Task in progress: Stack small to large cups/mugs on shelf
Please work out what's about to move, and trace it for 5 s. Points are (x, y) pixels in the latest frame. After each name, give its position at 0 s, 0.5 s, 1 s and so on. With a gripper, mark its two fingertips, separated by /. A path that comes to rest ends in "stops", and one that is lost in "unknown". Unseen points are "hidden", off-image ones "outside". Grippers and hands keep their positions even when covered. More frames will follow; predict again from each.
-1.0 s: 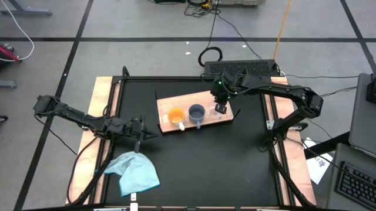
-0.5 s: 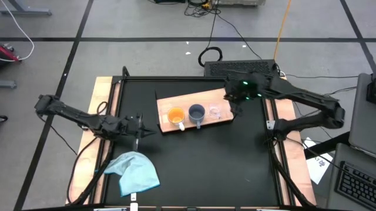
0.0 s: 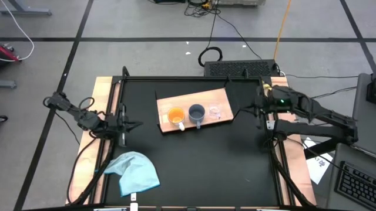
right gripper: (240, 108)/(240, 110) (241, 117)/(241, 118) (239, 121)/(239, 123) (236, 125)/(236, 126) (236, 130)/(236, 131) stops

